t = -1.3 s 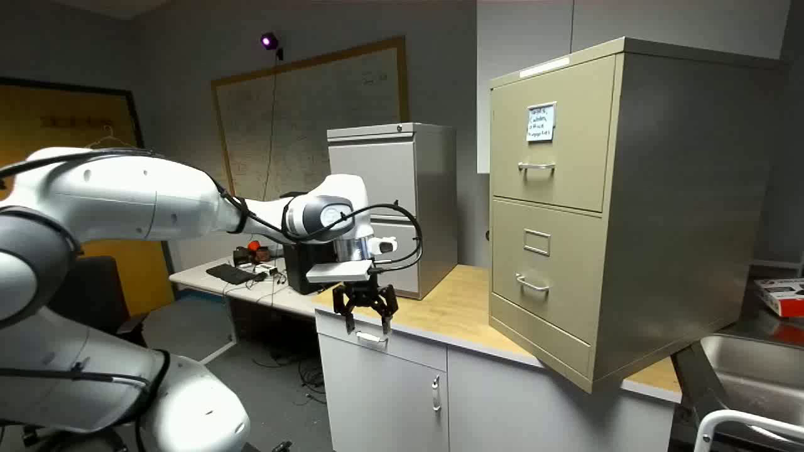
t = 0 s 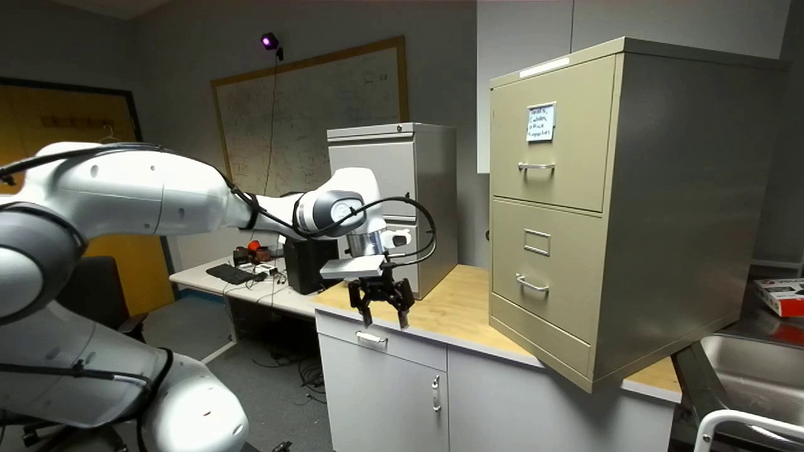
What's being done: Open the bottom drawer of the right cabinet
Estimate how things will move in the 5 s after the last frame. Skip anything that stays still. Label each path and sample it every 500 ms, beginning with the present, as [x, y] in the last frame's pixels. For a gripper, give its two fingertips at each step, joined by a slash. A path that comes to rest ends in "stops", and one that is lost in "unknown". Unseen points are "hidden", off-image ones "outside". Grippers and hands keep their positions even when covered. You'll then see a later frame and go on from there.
gripper: [405, 325]/[372, 324] [458, 299]/[425, 297] [500, 290]/[469, 283] [528, 276]/[496, 267] [525, 286]/[494, 275] [510, 332]/[489, 308] [506, 346]/[496, 315] [532, 333]/[525, 298] [552, 302]/[542, 268] [539, 315]/[532, 283] [539, 310]/[534, 285]

